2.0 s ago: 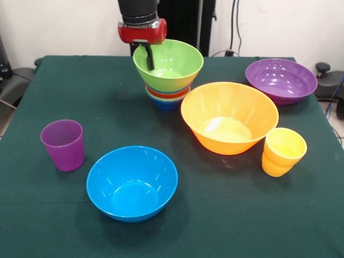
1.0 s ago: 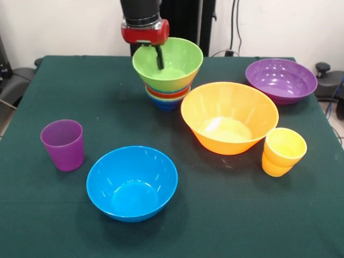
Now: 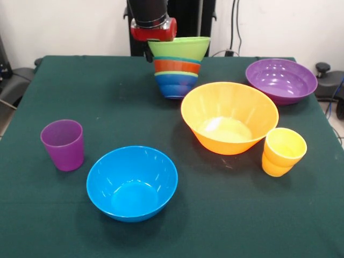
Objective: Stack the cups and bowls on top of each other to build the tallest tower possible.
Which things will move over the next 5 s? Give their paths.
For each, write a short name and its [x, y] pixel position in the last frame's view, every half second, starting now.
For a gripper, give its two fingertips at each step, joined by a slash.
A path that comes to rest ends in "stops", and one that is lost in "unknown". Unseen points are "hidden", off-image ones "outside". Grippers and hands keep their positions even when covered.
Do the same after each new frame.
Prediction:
large green bowl: [179, 52] [176, 52] [171, 53] [184, 55] [200, 61] [195, 62] [183, 62] stops
small teal bowl: [177, 66] [175, 66] [172, 68] [180, 71] [190, 76] [186, 77] [180, 78] stops
small red bowl: [177, 70] [175, 71] [173, 72] [180, 76] [188, 81] [184, 82] [179, 83] stops
small green bowl: [176, 80] [175, 80] [174, 82] [179, 85] [184, 88] [182, 89] [179, 89] stops
small dark blue bowl: [176, 86] [175, 87] [174, 87] [178, 91] [182, 92] [180, 93] [178, 94] stops
large orange bowl: [230, 118] [230, 118] [230, 118] [230, 118] [234, 123] stops
gripper: [170, 63]/[155, 63] [166, 62]/[151, 62] [165, 61]/[149, 61] [175, 68]/[158, 68] [188, 81]/[171, 82] [181, 84]/[164, 85] [170, 85]/[153, 85] [168, 85]/[151, 84] [167, 85]/[150, 84] [156, 73]/[139, 71] [152, 63]/[135, 61]

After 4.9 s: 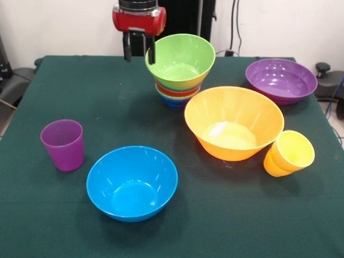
gripper: [151, 64]/[134, 62] [162, 58]/[144, 56] [175, 46]/[157, 44] [189, 44]/[171, 43] [198, 49]/[180, 48] [192, 52]/[174, 51] [183, 53]/[167, 51] [188, 59]/[172, 57] [191, 61]/[175, 59] [187, 65]/[171, 63] [181, 71]/[165, 68]

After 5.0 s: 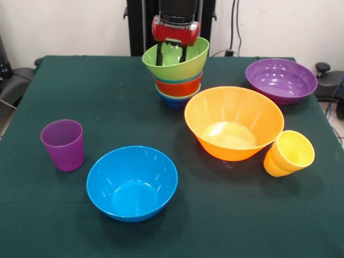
gripper: [181, 71]/[165, 68] [178, 72]/[161, 69] [180, 71]/[162, 68] [182, 70]/[164, 67] [186, 73]/[168, 70] [188, 77]/[172, 74] [185, 77]/[168, 74] [183, 80]/[167, 77] stops

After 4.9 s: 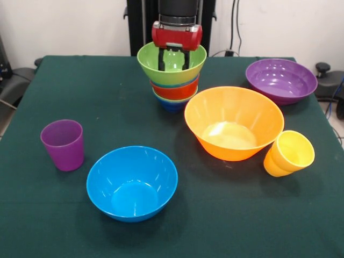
gripper: [184, 80]/[167, 78] [180, 72]/[162, 69] [178, 61]/[160, 58] [185, 49]/[166, 47] [196, 43]/[177, 41] [227, 42]/[206, 41] [269, 36]/[246, 35] [273, 40]/[253, 37] [259, 59]/[239, 55] [246, 71]/[228, 67] [241, 76]/[224, 72]

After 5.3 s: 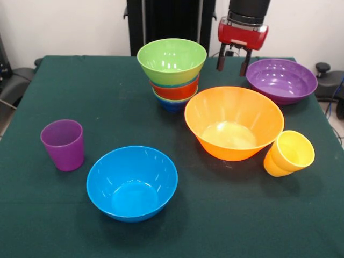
gripper: [241, 76]/[224, 72] [251, 74]/[234, 69] [258, 74]/[241, 70] [253, 84]/[236, 80] [245, 90]/[229, 86] [245, 88]/[230, 84] [253, 79]/[236, 75] [263, 76]/[246, 73] [262, 77]/[246, 74] [257, 80]/[241, 76] [251, 81]/[236, 77]

